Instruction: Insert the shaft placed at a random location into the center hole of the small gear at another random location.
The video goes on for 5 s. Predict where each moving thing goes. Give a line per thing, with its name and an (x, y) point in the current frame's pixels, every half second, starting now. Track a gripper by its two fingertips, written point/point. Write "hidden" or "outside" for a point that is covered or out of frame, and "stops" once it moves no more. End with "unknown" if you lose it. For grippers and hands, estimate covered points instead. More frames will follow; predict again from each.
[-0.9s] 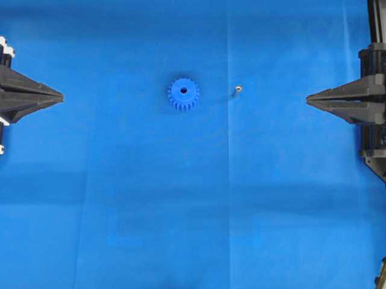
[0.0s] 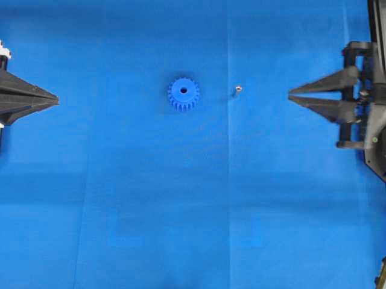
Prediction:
small metal shaft: (237, 92) (237, 92) (237, 92) (238, 90) (239, 87) (238, 85) (212, 86) (187, 87) (180, 89) (180, 88) (182, 81)
robot's right gripper: (294, 99)/(294, 87) (246, 102)/(255, 70) (230, 99)/(241, 71) (235, 86)/(236, 83) (234, 85)/(236, 82) (238, 81)/(239, 78) (207, 83)/(208, 80) (174, 82)/(175, 78) (174, 86)/(175, 83) (174, 84)/(175, 81) (176, 73)/(177, 70)

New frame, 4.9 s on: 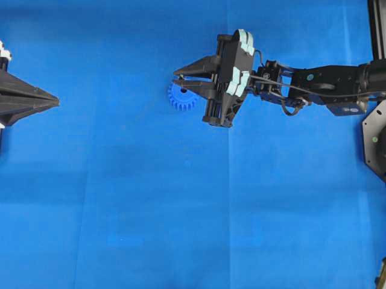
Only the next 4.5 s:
small metal shaft: (182, 80) (182, 83) (182, 77) (182, 81) (182, 87) (183, 89) stops
robot's right gripper: (175, 75)/(176, 71) (176, 78)/(178, 75) (176, 74)/(177, 71) (176, 76)/(177, 73) (176, 82)/(178, 79) (178, 87)/(179, 84) (178, 87)/(179, 83) (172, 97)/(183, 66) (175, 94)/(187, 60) unknown

